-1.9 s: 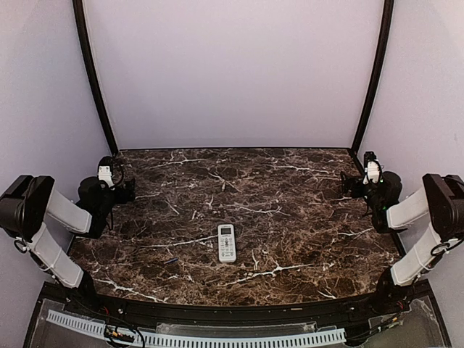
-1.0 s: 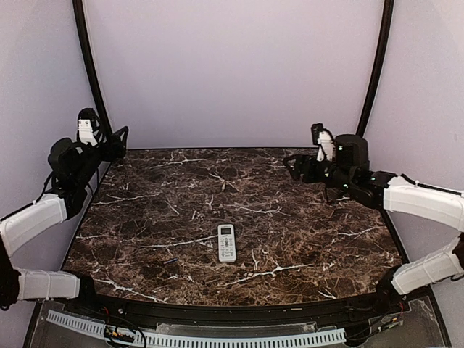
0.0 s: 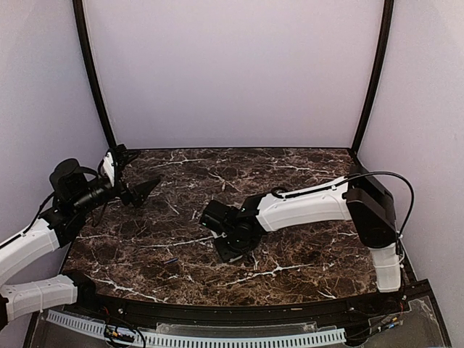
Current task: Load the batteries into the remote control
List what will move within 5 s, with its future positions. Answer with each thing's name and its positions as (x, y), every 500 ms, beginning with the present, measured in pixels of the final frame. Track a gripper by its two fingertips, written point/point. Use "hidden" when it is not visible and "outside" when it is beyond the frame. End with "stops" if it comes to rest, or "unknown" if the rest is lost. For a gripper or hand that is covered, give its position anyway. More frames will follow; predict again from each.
white remote control: (227, 244) (216, 242) (203, 240) (203, 245) (200, 211) (198, 181) (195, 179) (194, 180) (194, 181) (193, 185) (189, 184)
robot's left gripper: (141, 153)/(160, 180) (183, 203)/(185, 237) (196, 224)/(192, 245) (196, 233)/(194, 241) (195, 213)/(197, 222) (196, 197)/(198, 200) (194, 195)/(195, 197) (195, 196)/(196, 198) (195, 197)/(197, 199) (190, 199)/(193, 201) (187, 202)/(191, 205)
robot's right gripper: (223, 255)/(238, 249) (220, 245)/(232, 238) (208, 253)/(216, 244) (210, 256)/(218, 248) (227, 201)/(240, 171) (215, 216)/(223, 171) (197, 200)/(211, 159) (195, 193)/(208, 159) (196, 187)/(206, 163) (195, 190)/(204, 170) (199, 210)/(205, 190)

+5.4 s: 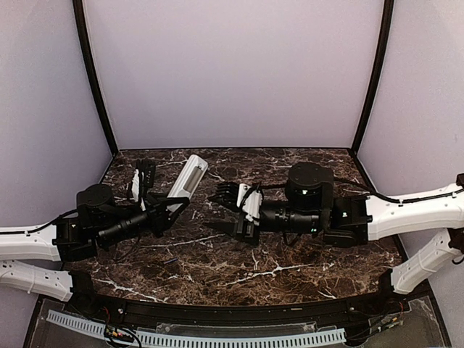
white remote control: (186, 183) (189, 177) (191, 178) (198, 185) (205, 191) (203, 189) (193, 177) (185, 169) (183, 168) (182, 168) (178, 171)
grey battery cover: (194, 179) (195, 174) (197, 176) (202, 183) (207, 190) (206, 188) (196, 173) (189, 165) (188, 165) (187, 166) (184, 169)
robot's left gripper: (184, 197)/(188, 200) (188, 192)/(190, 197) (189, 193)/(191, 200) (192, 198)/(193, 205) (197, 190)/(201, 204) (206, 209)/(207, 216) (196, 194)/(199, 199) (185, 183)/(189, 187) (184, 183)/(189, 188) stops
robot's right gripper: (204, 223)/(209, 201) (209, 192)/(217, 160) (194, 196)/(195, 178) (193, 191)/(193, 184) (203, 197)/(203, 189) (206, 204)/(205, 196) (220, 208)/(221, 169) (191, 202)/(193, 158) (186, 190)/(190, 147) (186, 191)/(189, 152) (186, 188)/(188, 152)

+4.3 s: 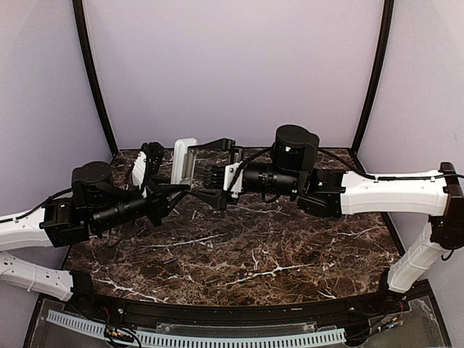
white remote control: (183, 167) (179, 170) (176, 172) (177, 175) (180, 176) (181, 177) (182, 177) (181, 175) (180, 173) (182, 172) (189, 179)
grey battery cover: (188, 165) (185, 168) (182, 171) hidden hidden hidden (188, 177) (187, 175) (186, 174) hidden (195, 178)
robot's left gripper: (184, 183)/(189, 187) (183, 183)/(188, 187) (175, 184)/(180, 189) (170, 188)/(175, 194) (172, 185)/(177, 191) (175, 187)/(180, 193) (177, 188)/(182, 194) (178, 188)/(183, 194) (174, 187)/(179, 192) (173, 181)/(178, 186) (185, 191)/(189, 197)
robot's right gripper: (186, 190)/(190, 149) (186, 189)/(188, 151) (188, 194)/(188, 161) (194, 207)/(194, 175) (206, 217)/(205, 182) (195, 208)/(197, 171) (194, 203)/(196, 168) (194, 201)/(196, 167) (190, 200)/(192, 170) (203, 238)/(200, 210) (203, 208)/(208, 166)

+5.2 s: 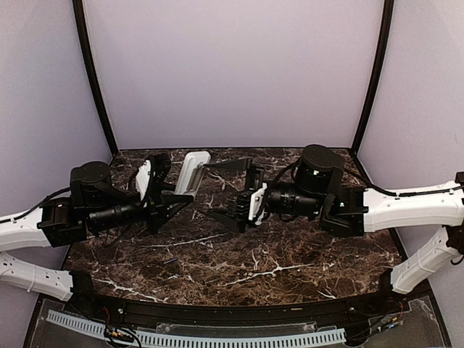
white remote control: (191, 178) (190, 175) (188, 171) (183, 166) (177, 173) (177, 174) (187, 182) (197, 192) (195, 194) (193, 200) (191, 205)
grey battery cover: (196, 178) (195, 174) (193, 169) (188, 165) (183, 173) hidden hidden (211, 261) (223, 278) stops
robot's left gripper: (188, 191)/(192, 197) (191, 189)/(194, 195) (189, 186)/(193, 192) (184, 182)/(188, 187) (174, 186)/(179, 192) (173, 188)/(177, 194) (178, 189)/(183, 195) (190, 202)/(195, 207) (190, 207)/(194, 212) (192, 218)/(195, 224) (188, 223)/(190, 230)
robot's right gripper: (201, 210)/(204, 168) (193, 204)/(196, 162) (191, 198)/(195, 156) (186, 187)/(189, 153) (189, 201)/(189, 170) (194, 211)/(194, 181) (210, 235)/(209, 206) (225, 221)/(232, 189) (223, 197)/(233, 157) (198, 200)/(202, 171) (192, 204)/(193, 188)

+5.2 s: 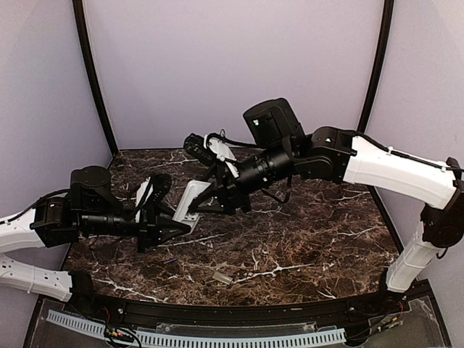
white remote control: (191, 207) (203, 203) (222, 209) (246, 223) (252, 229) (254, 234) stops
robot's left gripper: (188, 221)/(190, 228) (190, 221)/(191, 228) (186, 181)/(202, 210) (193, 179)/(212, 200) (194, 177)/(213, 197) (188, 172)/(206, 191) (170, 170)/(190, 184) (172, 170)/(192, 183) (172, 170)/(191, 183) (172, 169)/(189, 184) (177, 169)/(193, 185)
robot's right gripper: (190, 209)/(191, 196) (194, 210)/(195, 204) (249, 202)/(253, 201) (252, 221)/(256, 224) (259, 230)/(270, 238) (265, 202)/(282, 206) (224, 171)/(239, 169) (219, 189)/(231, 186) (225, 188)/(227, 187) (229, 186)/(229, 186) (221, 179)/(227, 176)

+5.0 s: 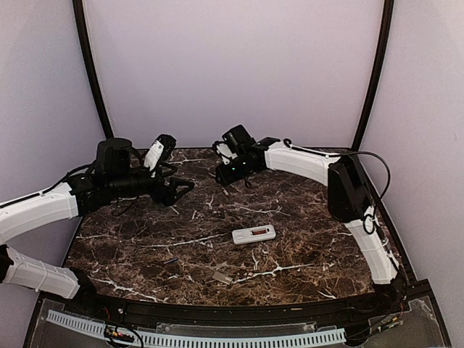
white remote control: (254, 234) (254, 234) (254, 234) (254, 234) (254, 234) (254, 234) (254, 234) (256, 236) (251, 242) (239, 254) (237, 252)
small copper-tipped battery: (225, 192) hidden hidden hidden (233, 183) (263, 195) (276, 201) (277, 202) (273, 210) (263, 226) (262, 228)
robot's left gripper: (177, 170)/(193, 185) (177, 170)/(193, 185) (175, 169)/(192, 184) (172, 165)/(188, 181) (185, 168)/(193, 198) (224, 214)/(227, 241) (236, 230)/(239, 251) (238, 232)/(240, 246) (233, 238)/(232, 251) (222, 245)/(219, 261) (222, 242)/(219, 257)
robot's right gripper: (218, 180)/(227, 177) (223, 192)/(231, 189) (225, 195)/(227, 194) (230, 204)/(231, 203) (234, 182)/(235, 182) (268, 198)/(269, 197) (280, 204)/(280, 203) (279, 204)/(279, 204) (271, 215)/(272, 214) (266, 228)/(266, 228) (265, 229)/(265, 228)

